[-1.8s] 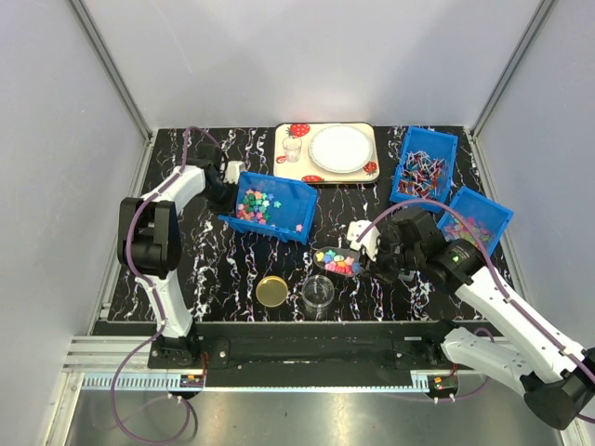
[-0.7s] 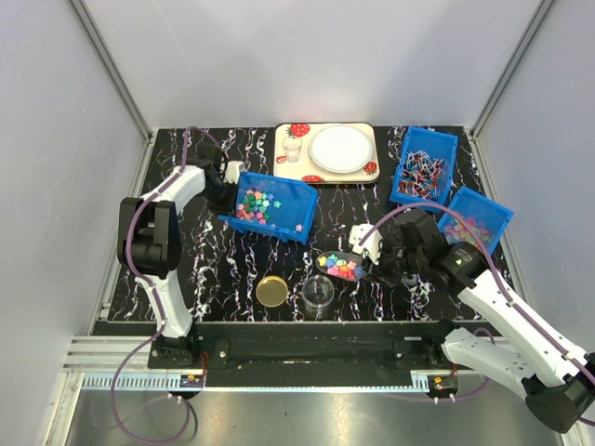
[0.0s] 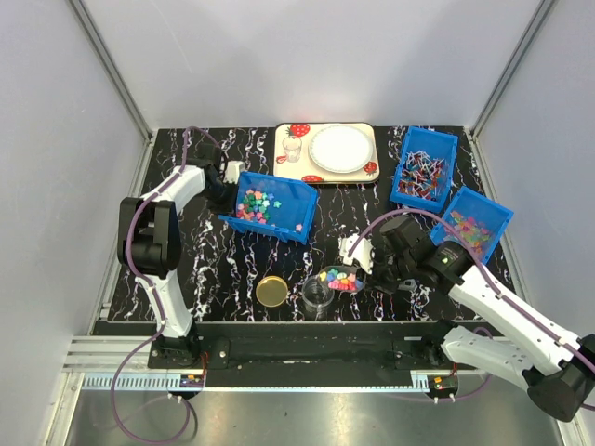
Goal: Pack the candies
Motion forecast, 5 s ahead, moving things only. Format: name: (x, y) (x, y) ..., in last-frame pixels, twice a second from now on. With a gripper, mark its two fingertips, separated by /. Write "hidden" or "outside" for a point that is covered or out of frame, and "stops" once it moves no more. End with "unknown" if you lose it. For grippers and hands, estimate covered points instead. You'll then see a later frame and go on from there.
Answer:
clear plastic scoop: (356, 281) (356, 289) (355, 290) (355, 290) (354, 289) (354, 289) (352, 288) (351, 287) (350, 285) (346, 266) (343, 240)
portion of colourful star candies: (340, 280) (341, 291) (335, 293) (330, 294) (328, 294) (327, 294) (321, 294) (317, 295) stops
robot's right gripper: (365, 287)/(367, 278) (366, 295)/(367, 286) (366, 294)/(367, 285) (366, 294)/(367, 285) (366, 294)/(367, 285) (365, 293)/(365, 284) (364, 292)/(364, 282) (363, 291)/(363, 281) (361, 288)/(361, 279) (358, 274)/(358, 264) (354, 243)/(357, 234)

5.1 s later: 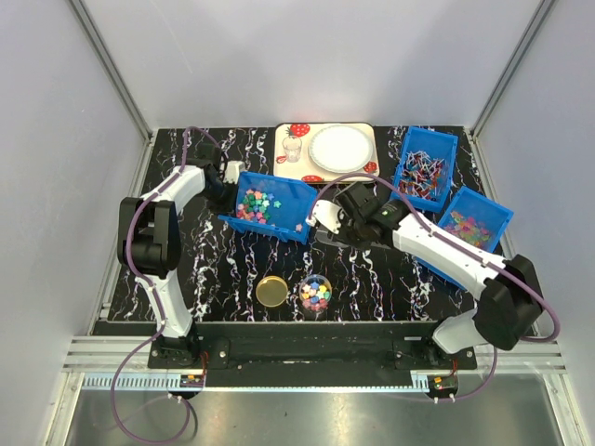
clear plastic scoop: (343, 237) (338, 235) (339, 231) (341, 224) (333, 214) (308, 209) (292, 210) (275, 210) (275, 214) (281, 216) (292, 211)
robot's right gripper: (353, 243)/(356, 235) (344, 241)/(347, 233) (338, 239)/(341, 231) (350, 229)/(354, 220) (342, 219)/(345, 210) (320, 208)/(320, 199) (307, 213)/(304, 205) (296, 214)/(294, 206) (286, 221)/(286, 213) (291, 223)/(293, 215) (297, 208)/(299, 200)

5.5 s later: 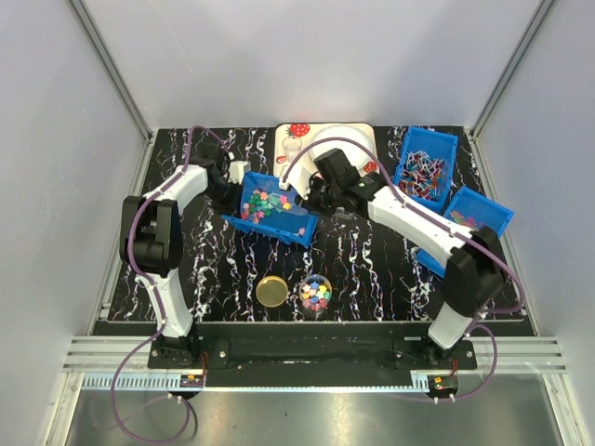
clear plastic scoop: (302, 206) (320, 227) (335, 255) (345, 281) (346, 288) (341, 286) (337, 286) (334, 281) (337, 261) (322, 225) (299, 207)
robot's right gripper: (311, 212)/(313, 204) (327, 231)/(330, 222) (345, 262)/(347, 252) (360, 287)/(359, 277) (362, 288)/(361, 278) (361, 286)/(360, 276) (358, 285)/(356, 275) (355, 280)/(353, 270) (349, 269)/(349, 259) (335, 225)/(337, 216) (322, 200)/(321, 191)

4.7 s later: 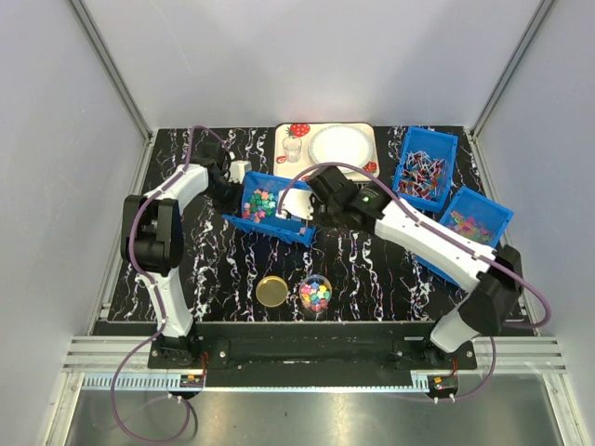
clear plastic scoop: (314, 216) (293, 204) (279, 207) (276, 208) (273, 208) (270, 208) (270, 209) (277, 213) (281, 212) (287, 206) (294, 201)
robot's right gripper: (330, 217)/(331, 207) (321, 195)/(320, 186) (315, 209)/(310, 201) (309, 218)/(305, 210) (299, 219)/(295, 212) (290, 220)/(288, 212) (283, 222)/(283, 214) (284, 226)/(285, 218) (286, 227)/(288, 220) (287, 220)/(289, 213) (302, 209)/(305, 202)

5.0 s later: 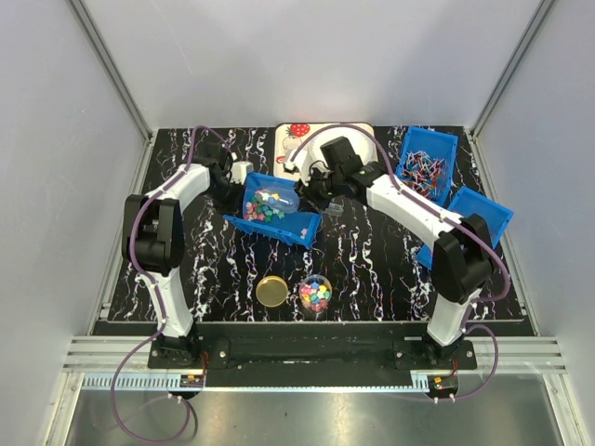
blue bin of star candies: (278, 210) (278, 210) (277, 211) (273, 214) (268, 220) stops
clear plastic scoop: (293, 201) (315, 216) (338, 248) (346, 274) (347, 283) (342, 282) (337, 257) (324, 231) (306, 212) (302, 210) (300, 217)
robot's left gripper: (242, 223)/(243, 223) (242, 223)/(243, 223) (241, 222)/(242, 223) (231, 227)/(232, 228) (228, 230)/(229, 230) (221, 228)/(228, 230) (216, 204)/(229, 207) (244, 189)/(252, 193) (277, 208)/(280, 211) (282, 210)/(283, 213) (282, 210)/(283, 212)
robot's right gripper: (299, 209)/(302, 202) (322, 221)/(324, 212) (349, 262)/(350, 252) (359, 277)/(358, 268) (360, 284)/(358, 275) (359, 283)/(357, 274) (356, 270)/(354, 260) (336, 233)/(338, 222) (319, 215)/(322, 206) (316, 215)/(319, 206) (312, 219)/(315, 210)

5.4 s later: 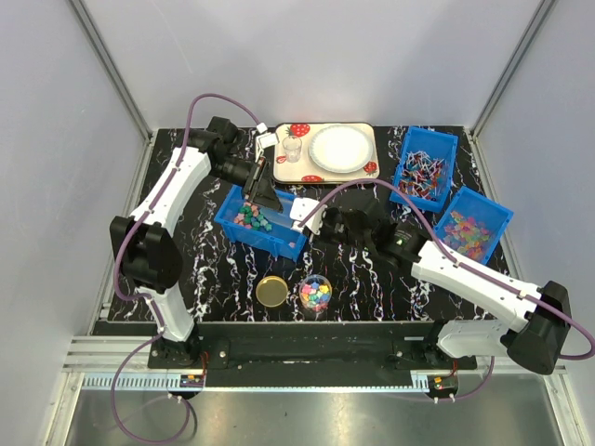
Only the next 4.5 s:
clear plastic scoop: (298, 221) (300, 221) (301, 221) (303, 220) (302, 220) (302, 219) (303, 219) (303, 219) (308, 218) (319, 216)
robot's left gripper: (283, 209)/(284, 211) (284, 208)/(284, 208) (284, 209)/(284, 209) (284, 211)/(284, 211) (283, 211)/(283, 211) (282, 212)/(282, 212) (280, 210)/(280, 210) (272, 200)/(275, 204) (231, 178)/(248, 182) (209, 188)/(234, 191)
robot's right gripper: (310, 226)/(313, 217) (310, 227)/(314, 218) (311, 228)/(319, 208) (313, 236)/(319, 216) (310, 236)/(313, 223) (307, 237)/(311, 224) (305, 229)/(309, 220) (303, 227)/(306, 218) (320, 231)/(323, 222) (327, 228)/(330, 218)

